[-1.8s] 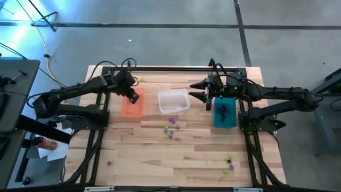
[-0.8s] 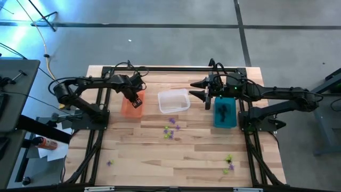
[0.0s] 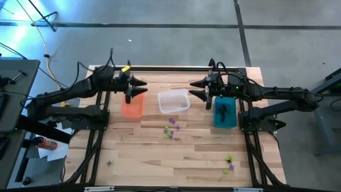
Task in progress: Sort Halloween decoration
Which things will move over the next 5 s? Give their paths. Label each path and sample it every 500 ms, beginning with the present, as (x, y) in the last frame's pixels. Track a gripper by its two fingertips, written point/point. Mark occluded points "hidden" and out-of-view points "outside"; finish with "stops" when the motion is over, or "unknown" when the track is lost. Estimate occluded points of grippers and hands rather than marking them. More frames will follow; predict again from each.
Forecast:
black toy spider: (229, 161) (229, 161) (229, 161) (229, 161) hidden hidden hidden (212, 154) (199, 117) (205, 100) hidden
green toy spider: (228, 159) (228, 159) (228, 159) (228, 159) hidden hidden hidden (217, 157) stops
robot's right gripper: (189, 91)/(190, 85) (190, 101)/(190, 95) (223, 146)/(226, 142) (229, 159)/(234, 157) (229, 164)/(233, 161) (229, 163)/(233, 161) (233, 164)/(233, 164) (217, 158)/(217, 158) (196, 114)/(196, 114) (209, 103)/(209, 103) (226, 104)/(226, 104)

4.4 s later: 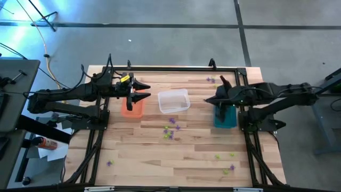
black toy spider: (205, 100) hidden hidden hidden hidden (223, 111) stops
robot's left gripper: (150, 87)/(151, 94) (150, 87)/(151, 94) (150, 88)/(151, 94) (150, 88)/(151, 94) (150, 88)/(151, 94) (150, 88)/(151, 94) (150, 88)/(151, 95) (149, 94)/(149, 101) (148, 87)/(149, 94) (147, 85)/(149, 91) (147, 84)/(149, 91)
robot's right gripper: (207, 101)/(207, 101) (228, 102)/(228, 102) (227, 114)/(227, 114) (226, 113)/(226, 113) (223, 108)/(228, 105) (197, 90)/(199, 84) (193, 93)/(195, 86) (190, 100)/(191, 94) (181, 127)/(180, 120) (178, 130)/(177, 124) (180, 126)/(180, 125)

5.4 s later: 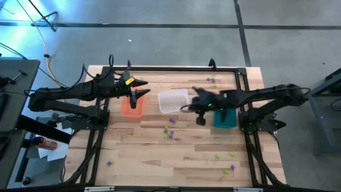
purple toy spider: hidden hidden (185, 96) hidden hidden hidden hidden (175, 102) stops
robot's right gripper: (189, 108)/(189, 108) (187, 95)/(187, 95) (183, 94)/(183, 93) (176, 93)/(176, 93) (175, 101)/(175, 101) (174, 101)/(176, 100) (174, 96)/(178, 92) (190, 95)/(194, 91) (188, 98)/(190, 92) (200, 81)/(206, 79) (211, 85)/(217, 84)

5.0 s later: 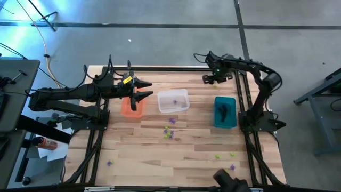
green toy spider: (215, 86) (215, 86) hidden hidden (175, 97) (174, 98) (174, 99) (174, 99) (174, 99) (170, 95) hidden
robot's left gripper: (152, 85)/(153, 92) (152, 84)/(153, 91) (150, 83)/(152, 90) (156, 87)/(156, 94) (168, 94)/(167, 101) (173, 96)/(172, 103) (175, 97)/(174, 103) (175, 98)/(174, 103) (175, 99)/(174, 101) (173, 96)/(173, 96) (147, 92)/(147, 92)
robot's right gripper: (211, 85)/(217, 84) (213, 87)/(218, 86) (215, 86)/(215, 86) (191, 85)/(191, 85) (176, 99)/(176, 99) (176, 100)/(176, 100) (173, 101)/(173, 101) (174, 101)/(174, 101) (174, 99)/(174, 99) (177, 97)/(177, 95) (190, 95)/(193, 88)

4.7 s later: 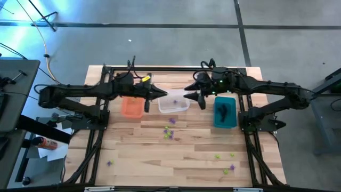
robot's left gripper: (167, 94)/(167, 94) (139, 97)/(139, 97) (133, 106)/(133, 106) (133, 106)/(133, 107) (133, 102)/(136, 105) (146, 88)/(147, 94) (158, 105)/(158, 112) (169, 121)/(166, 127) (168, 123)/(166, 129) (168, 122)/(167, 128) (168, 126)/(167, 131)
robot's right gripper: (184, 96)/(185, 89) (191, 94)/(193, 88) (191, 94)/(194, 87) (191, 94)/(194, 87) (191, 94)/(194, 87) (188, 93)/(190, 86) (188, 94)/(190, 88) (190, 96)/(192, 89) stops

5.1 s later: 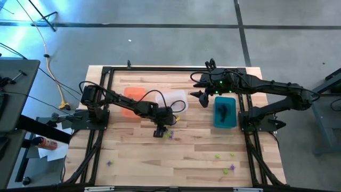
purple toy spider: (166, 131) (166, 131) hidden (158, 133) stops
robot's left gripper: (168, 125)/(167, 130) (168, 125)/(167, 129) (168, 125)/(168, 126) (170, 118)/(170, 118) (166, 124)/(166, 127) (164, 124)/(163, 127) (164, 123)/(164, 127) (156, 116)/(155, 120) (140, 87)/(141, 91) stops
robot's right gripper: (191, 94)/(193, 87) (191, 94)/(194, 87) (191, 94)/(194, 87) (191, 94)/(194, 87) (191, 94)/(194, 87) (191, 94)/(194, 87) (191, 94)/(194, 87) (184, 113)/(184, 105) (171, 132)/(169, 125) (168, 132)/(168, 125) (167, 128)/(167, 124)

